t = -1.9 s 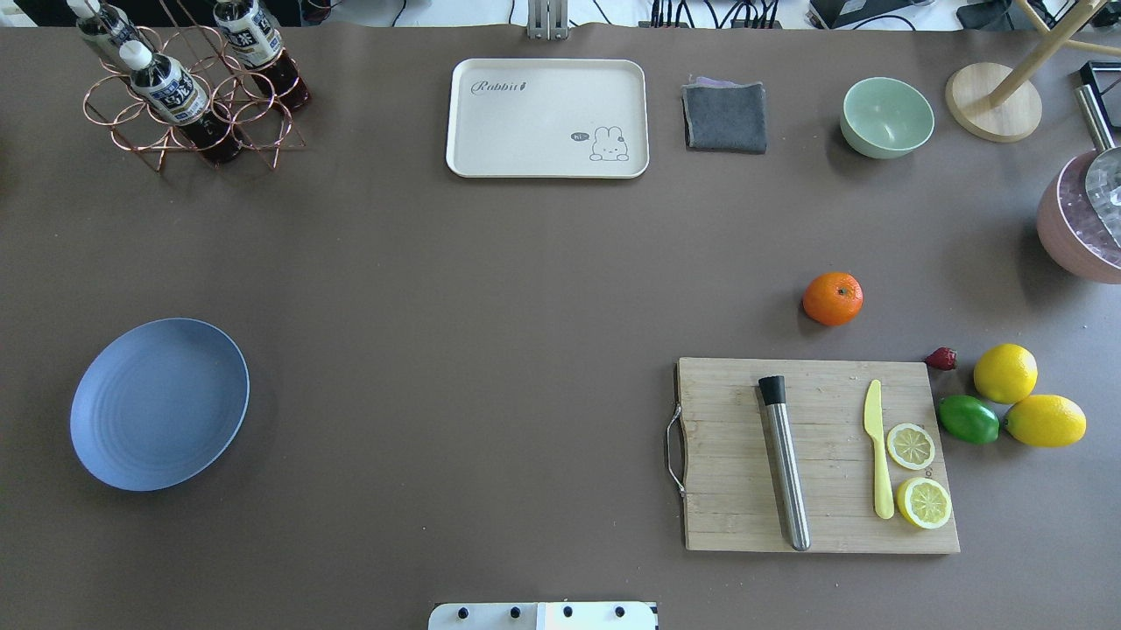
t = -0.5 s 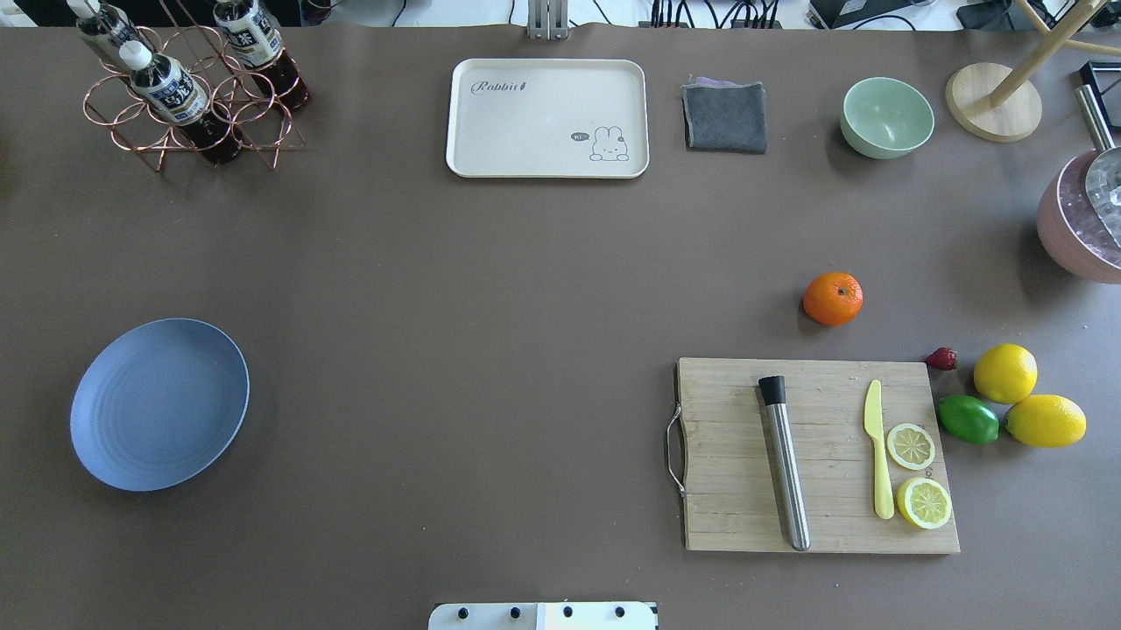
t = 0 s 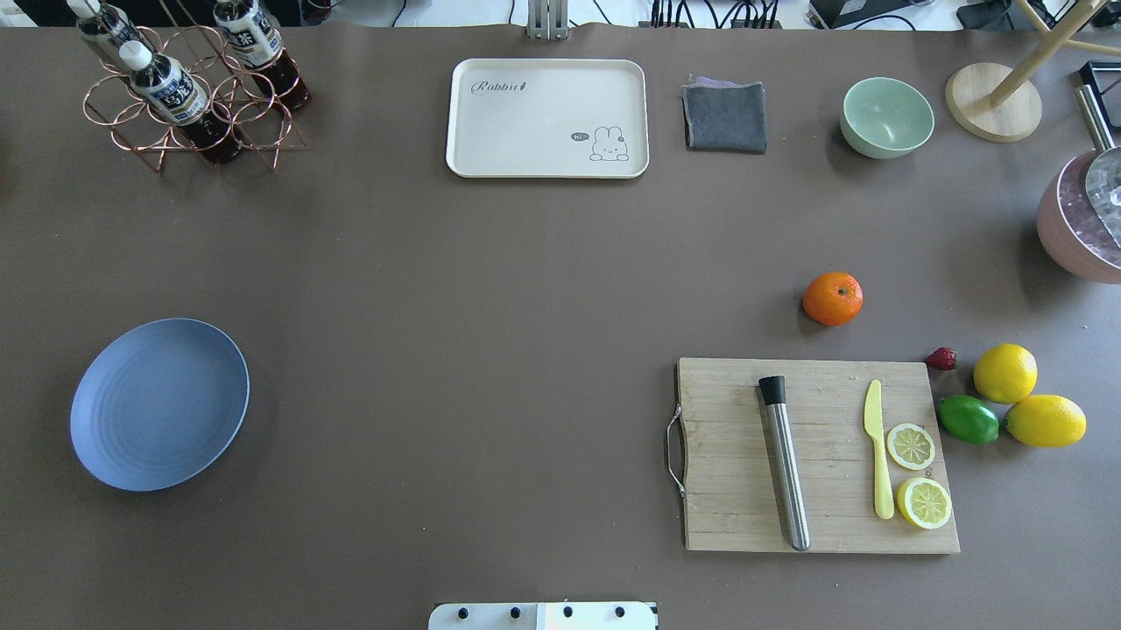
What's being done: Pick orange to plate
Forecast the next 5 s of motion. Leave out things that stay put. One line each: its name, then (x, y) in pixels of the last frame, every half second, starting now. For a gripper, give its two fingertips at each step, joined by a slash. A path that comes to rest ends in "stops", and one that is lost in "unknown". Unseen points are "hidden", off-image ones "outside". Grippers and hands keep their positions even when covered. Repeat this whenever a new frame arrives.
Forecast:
robot's left gripper: outside outside outside outside outside outside outside outside outside outside/(25, 288) (34, 310)/(80, 320)

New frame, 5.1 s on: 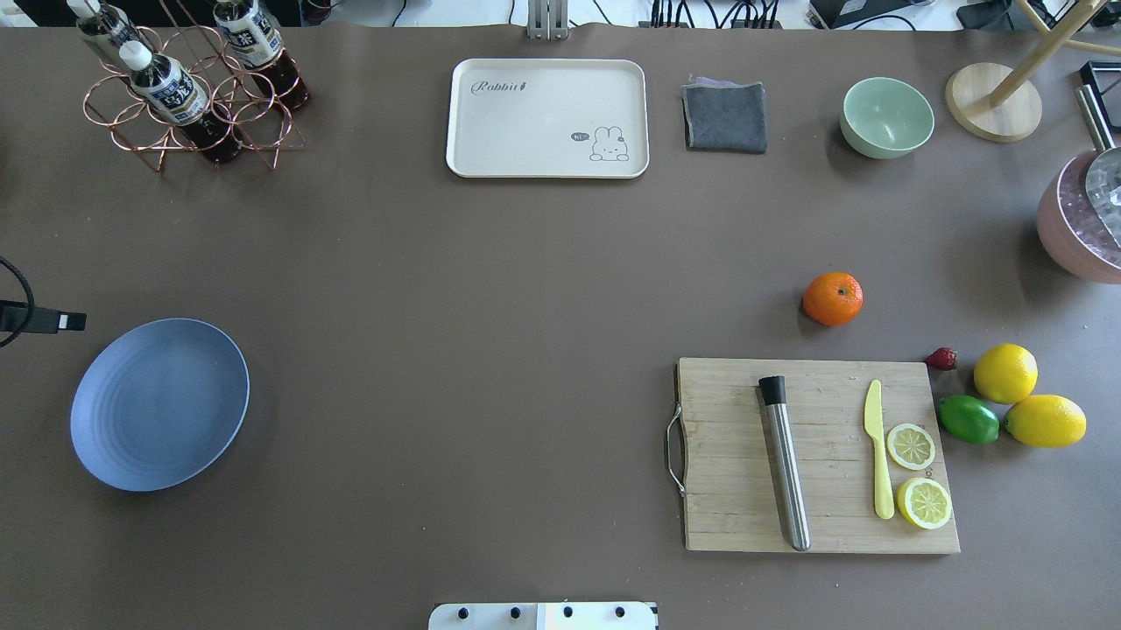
blue plate: (159, 404) (159, 404) (160, 405) (166, 408) (185, 398) (199, 384) (253, 350) (374, 335) (486, 341) (531, 369) (556, 384)
robot's left gripper: (38, 313)/(83, 323) (65, 332)/(109, 344) (89, 352)/(129, 367) (106, 359)/(130, 369) (123, 365)/(124, 365) (137, 350)/(138, 350) (183, 318)/(185, 318) (278, 297)/(280, 297) (418, 344)/(420, 344) (470, 381)/(473, 380) (470, 379)/(472, 379)
robot's right gripper: outside outside outside outside outside outside (1077, 198)/outside (947, 184)/(1010, 190) (853, 196)/(917, 204) (809, 226)/(873, 233) (802, 252)/(865, 255)

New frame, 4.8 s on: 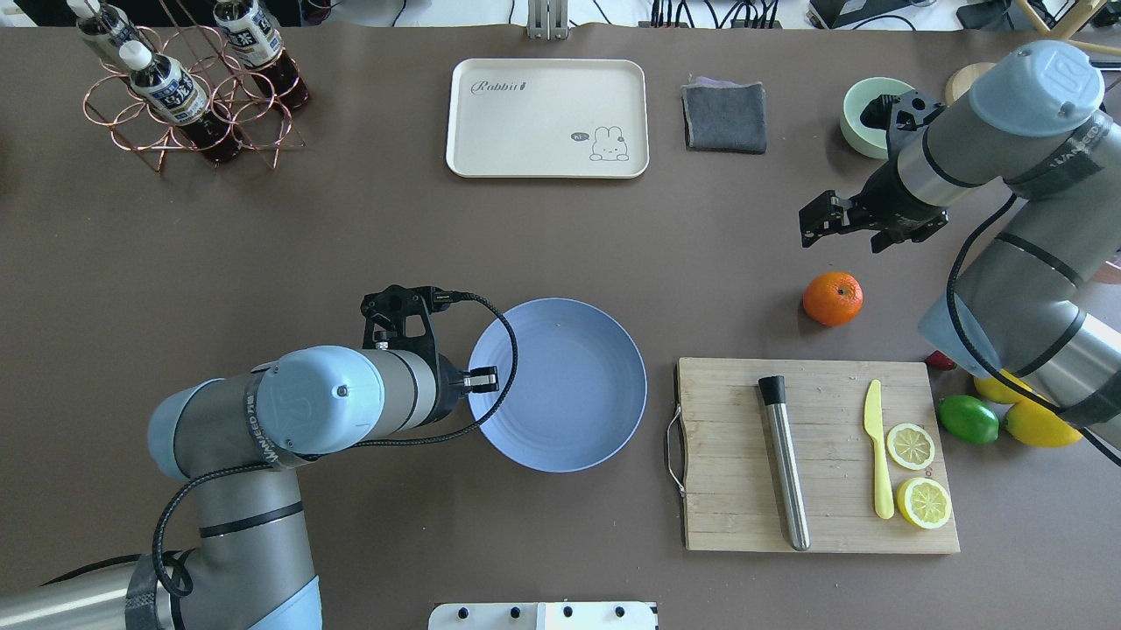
orange: (832, 299) (832, 299) (832, 299) (832, 299) (833, 299) (832, 298) (827, 296) (815, 289) (705, 301) (595, 358) (567, 364)
robot's left gripper: (470, 381)/(472, 380) (470, 376)/(472, 376) (465, 376)/(468, 376) (461, 376)/(463, 376) (458, 372)/(460, 372) (441, 371)/(471, 369) (416, 353)/(480, 349) (373, 285)/(438, 285) (259, 217)/(326, 233) (165, 234)/(236, 248) (106, 263)/(177, 271)
robot's right gripper: (804, 241)/(868, 246) (809, 267)/(873, 269) (813, 285)/(876, 286) (813, 291)/(875, 291) (805, 294)/(867, 294) (803, 297)/(865, 296) (797, 293)/(846, 293) (749, 276)/(800, 277) (641, 305)/(694, 301) (559, 356)/(614, 351) (515, 365)/(569, 358)

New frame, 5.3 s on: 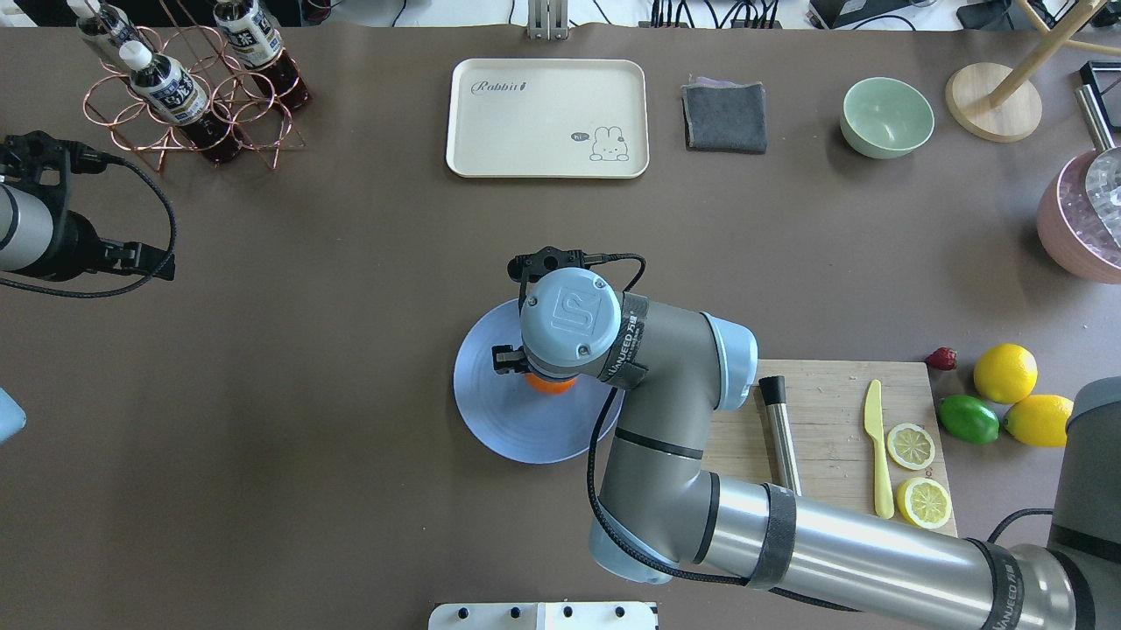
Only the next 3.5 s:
robot's left gripper: (98, 265)/(169, 272) (97, 267)/(168, 275) (54, 267)/(124, 280) outside outside outside outside outside
robot's right gripper: (522, 365)/(575, 359) (499, 360)/(566, 359) (557, 321)/(631, 325) (785, 245)/(862, 236) (1062, 200)/outside outside outside outside

